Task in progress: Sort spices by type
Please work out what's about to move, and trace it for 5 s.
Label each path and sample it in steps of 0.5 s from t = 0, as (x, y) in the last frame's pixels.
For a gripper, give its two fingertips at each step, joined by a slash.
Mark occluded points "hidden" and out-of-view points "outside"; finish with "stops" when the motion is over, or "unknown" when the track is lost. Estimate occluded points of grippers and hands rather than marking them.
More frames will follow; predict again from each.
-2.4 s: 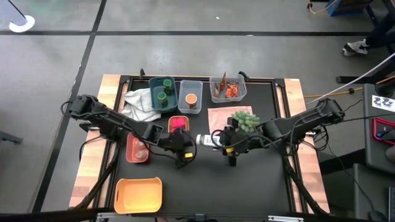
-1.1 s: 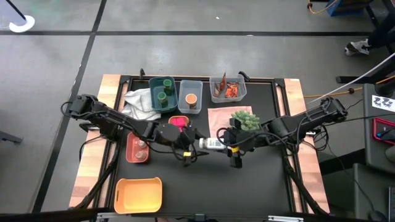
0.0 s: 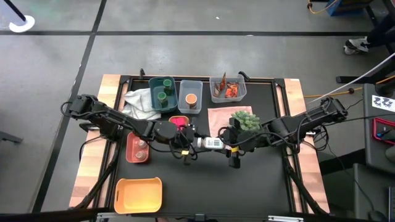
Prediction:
white-capped spice bottle: (211, 143) (194, 144) (167, 160) hidden hidden hidden (144, 187) stops
robot's left gripper: (212, 141)/(211, 150) (205, 142)/(204, 150) (162, 157)/(164, 164) (140, 181)/(145, 187) (141, 184)/(147, 190) (142, 184)/(149, 191) (139, 184)/(145, 192) (130, 166)/(133, 175) (155, 133)/(153, 144) (162, 130)/(156, 141) (164, 125)/(158, 134)
robot's right gripper: (214, 149)/(215, 139) (214, 151)/(215, 137) (215, 152)/(216, 138) (215, 152)/(216, 138) (215, 152)/(216, 138) (215, 152)/(216, 138) (216, 151)/(216, 137) (231, 141)/(230, 125) (250, 131)/(250, 117) (252, 129)/(252, 116) (256, 130)/(256, 118)

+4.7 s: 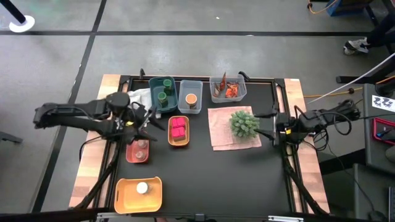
robot's left gripper: (164, 131)/(157, 141) (164, 124)/(158, 133) (161, 127)/(155, 136) (150, 126)/(143, 136) (154, 124)/(149, 134) (150, 122)/(144, 132) (148, 123)/(142, 133) (154, 119)/(151, 129) stops
robot's right gripper: (253, 130)/(254, 117) (256, 130)/(256, 118) (254, 132)/(254, 121) (254, 132)/(254, 121) (254, 132)/(254, 121) (255, 131)/(256, 120) (257, 132)/(257, 120) (252, 133)/(253, 122) (251, 140)/(250, 128) (247, 129)/(249, 117) (247, 125)/(248, 113)

